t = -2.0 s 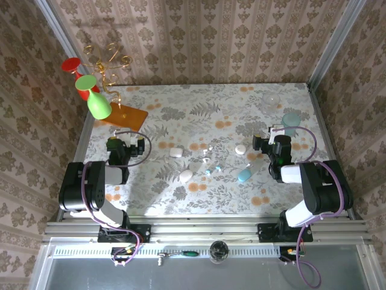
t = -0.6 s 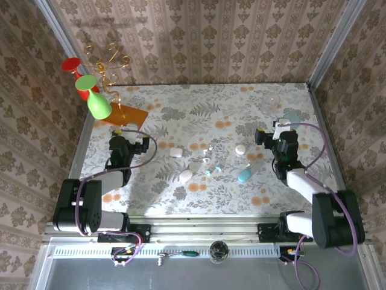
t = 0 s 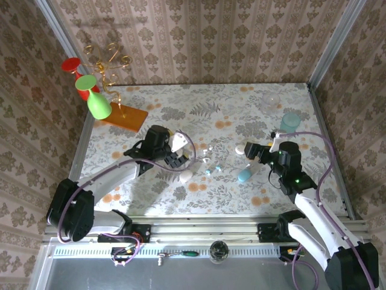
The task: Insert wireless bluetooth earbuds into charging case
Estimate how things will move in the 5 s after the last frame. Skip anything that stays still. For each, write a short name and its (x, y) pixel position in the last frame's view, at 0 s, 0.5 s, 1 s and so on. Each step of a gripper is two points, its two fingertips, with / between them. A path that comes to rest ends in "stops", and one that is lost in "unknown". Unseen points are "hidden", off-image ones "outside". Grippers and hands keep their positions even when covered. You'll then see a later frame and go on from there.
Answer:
white oval charging case: (186, 176) (186, 176) hidden hidden hidden hidden (209, 161) (211, 158) (213, 147) (213, 138) (214, 134)
robot's left gripper: (173, 136)/(185, 154) (179, 158)/(189, 177) (182, 168)/(190, 181) (184, 171)/(187, 178) (194, 161)/(197, 169) (203, 162)/(206, 170) (207, 163)/(209, 171) (208, 159)/(211, 170) (201, 147)/(210, 164) (202, 131)/(212, 148) (211, 128)/(215, 142)
robot's right gripper: (248, 142)/(268, 144) (232, 159)/(249, 160) (231, 161)/(248, 163) (233, 159)/(250, 161) (222, 159)/(233, 162) (211, 161)/(217, 164) (208, 163)/(212, 165) (209, 161)/(211, 163) (217, 143)/(218, 145) (218, 132)/(217, 136) (219, 132)/(218, 136)

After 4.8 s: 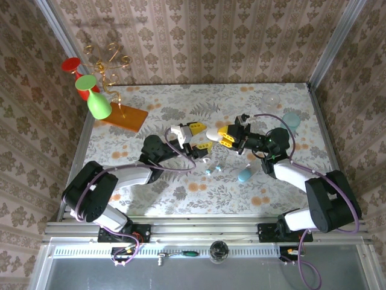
white oval charging case: (214, 135) (214, 134) (214, 135) (214, 137) (213, 140) (212, 142) (211, 144) (212, 143) (206, 140) (193, 136) (190, 140)
robot's left gripper: (207, 127)/(213, 142) (214, 131)/(218, 144) (215, 132)/(217, 142) (215, 134)/(217, 142) (213, 138)/(214, 146) (213, 141)/(214, 149) (212, 142)/(213, 150) (212, 144)/(213, 152) (205, 141)/(206, 148) (192, 137)/(194, 144) (189, 141)/(191, 148)
robot's right gripper: (219, 132)/(218, 136) (219, 132)/(218, 136) (219, 133)/(218, 136) (220, 131)/(218, 138) (225, 133)/(234, 127) (218, 150)/(230, 132) (218, 141)/(233, 124) (218, 138)/(233, 122) (229, 137)/(245, 125) (226, 141)/(237, 144) (212, 144)/(219, 146)

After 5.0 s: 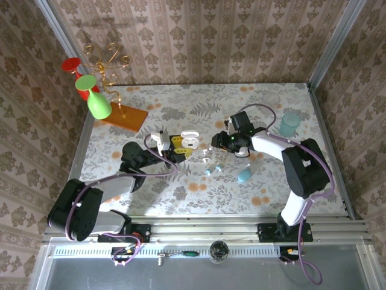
white oval charging case: (190, 140) (189, 141) (189, 142) (188, 142) (185, 141) (184, 141) (174, 138) (156, 131) (151, 128) stops
robot's left gripper: (189, 141)/(191, 148) (188, 142)/(190, 149) (187, 142)/(190, 149) (187, 143)/(190, 149) (184, 143)/(187, 149) (182, 143)/(185, 149) (179, 142)/(183, 148) (149, 131)/(155, 135) stops
robot's right gripper: (212, 144)/(219, 146) (206, 140)/(213, 142) (206, 144)/(212, 146) (204, 148)/(211, 149) (200, 142)/(207, 142) (200, 149)/(207, 148) (205, 150)/(213, 149) (202, 148)/(210, 145) (204, 152)/(209, 148) stops

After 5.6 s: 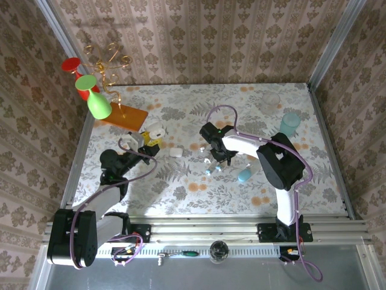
white oval charging case: (156, 131) (156, 131) (156, 131) (156, 131) (158, 132) (179, 130) (198, 128) (209, 129) (215, 130) stops
robot's left gripper: (155, 133)/(160, 137) (155, 133)/(160, 138) (155, 133)/(160, 138) (155, 133)/(160, 138) (157, 134)/(162, 138) (176, 134)/(180, 139) (196, 130)/(200, 135) (209, 131)/(212, 137) (214, 132)/(217, 138) stops
robot's right gripper: (224, 156)/(228, 154) (224, 158)/(230, 154) (226, 158)/(231, 155) (228, 157)/(232, 154) (229, 156)/(232, 154) (237, 148)/(240, 148) (234, 141)/(237, 142) (226, 136)/(229, 137) (212, 129)/(215, 130) stops

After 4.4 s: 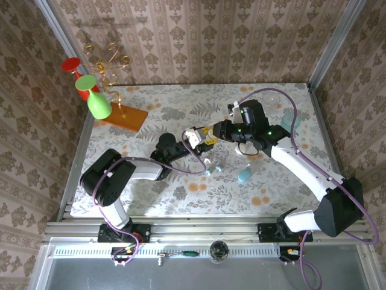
white oval charging case: (216, 130) (215, 130) (207, 126) (193, 125) (178, 125) (164, 124) (163, 124) (161, 124) (157, 124) stops
white earbud: hidden hidden (209, 130) (196, 129) (182, 128) (168, 127) (167, 127) (165, 127) (162, 127) stops
robot's left gripper: (213, 131)/(217, 138) (213, 130)/(217, 137) (205, 127)/(209, 133) (180, 127)/(185, 132) (168, 128)/(174, 132) (162, 126)/(168, 131) (163, 127)/(168, 131) (158, 126)/(164, 130) (155, 127)/(161, 130) stops
robot's right gripper: (212, 130)/(215, 130) (211, 129)/(214, 130) (217, 128)/(225, 130) (213, 137)/(222, 140) (197, 142)/(209, 142) (198, 150)/(211, 145) (208, 150)/(219, 146) (206, 148)/(217, 143) (201, 150)/(208, 144) (204, 151)/(209, 146) (205, 150)/(208, 147)

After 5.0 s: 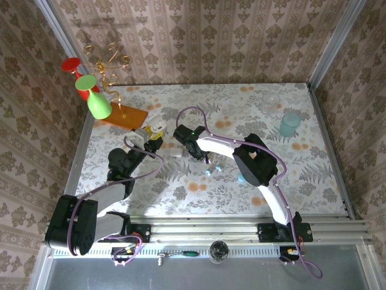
white oval charging case: (157, 124) (174, 129) (190, 135) (197, 138) (195, 135) (195, 134) (195, 132) (194, 133) (194, 133) (194, 130) (196, 129)
white earbud: (161, 127) (177, 133) (193, 139) (200, 143) (198, 140) (198, 139) (197, 137) hidden hidden hidden hidden
robot's left gripper: (155, 127)/(161, 130) (166, 129)/(172, 134) (189, 134)/(192, 141) (196, 139)/(198, 145) (195, 136)/(197, 142) (194, 136)/(197, 142) (194, 134)/(196, 140) (193, 133)/(196, 140) (192, 132)/(195, 138) (194, 129)/(197, 136) (194, 127)/(197, 134)
robot's right gripper: (205, 150)/(208, 147) (214, 138)/(218, 136) (202, 131)/(205, 129) (197, 134)/(200, 133) (197, 135)/(200, 134) (198, 135)/(201, 133) (198, 134)/(207, 130) (192, 125)/(202, 119) (198, 129)/(207, 126) (197, 126)/(202, 131) (197, 127)/(199, 129)

